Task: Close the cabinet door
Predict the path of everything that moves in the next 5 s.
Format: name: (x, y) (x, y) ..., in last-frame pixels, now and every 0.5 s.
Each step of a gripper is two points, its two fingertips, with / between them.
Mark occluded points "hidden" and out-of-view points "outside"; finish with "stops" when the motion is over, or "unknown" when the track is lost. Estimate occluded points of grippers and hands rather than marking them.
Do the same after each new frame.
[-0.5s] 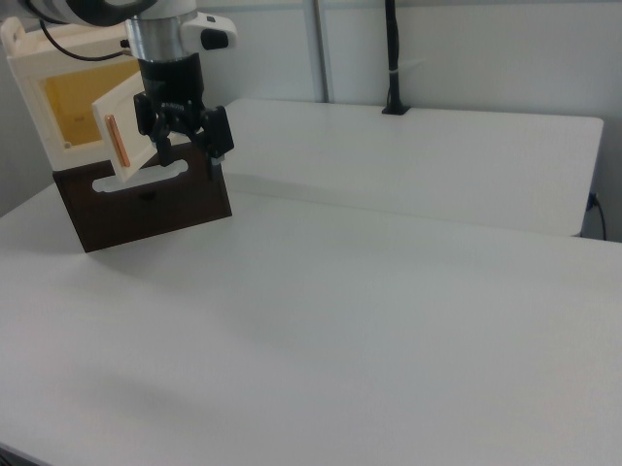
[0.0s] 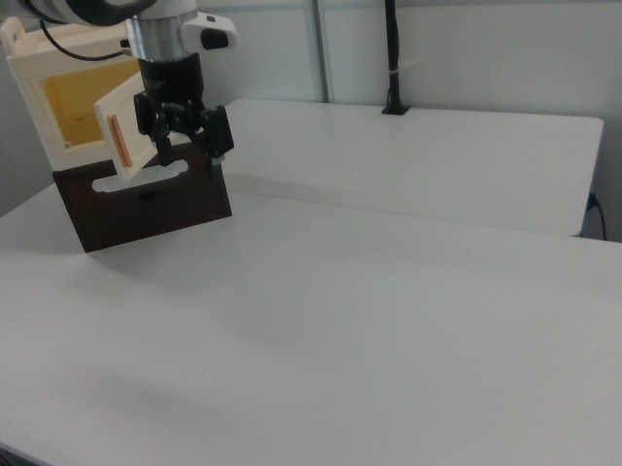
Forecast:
cream cabinet door with orange handle: (143, 115) (143, 115) (144, 115) (144, 115) (144, 115) (145, 115) (142, 115) (134, 113) (120, 110) (116, 105) (116, 103)
gripper: (214, 179)/(170, 166) (214, 179)/(171, 166) (209, 182)/(175, 172) (199, 178)/(180, 171) (179, 161)/(172, 156) (152, 141)/(148, 136) (143, 133)/(139, 129) (109, 128)/(105, 123) (90, 134)/(86, 129) (84, 123)/(79, 118) (88, 114)/(82, 109)

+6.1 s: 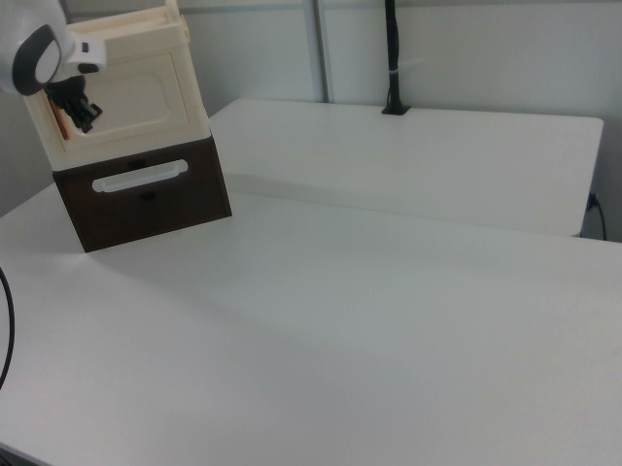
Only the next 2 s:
gripper: (89, 131)/(83, 127) (140, 161)/(129, 157) (199, 186)/(184, 183) (244, 176)/(207, 167) (249, 172)/(208, 161)

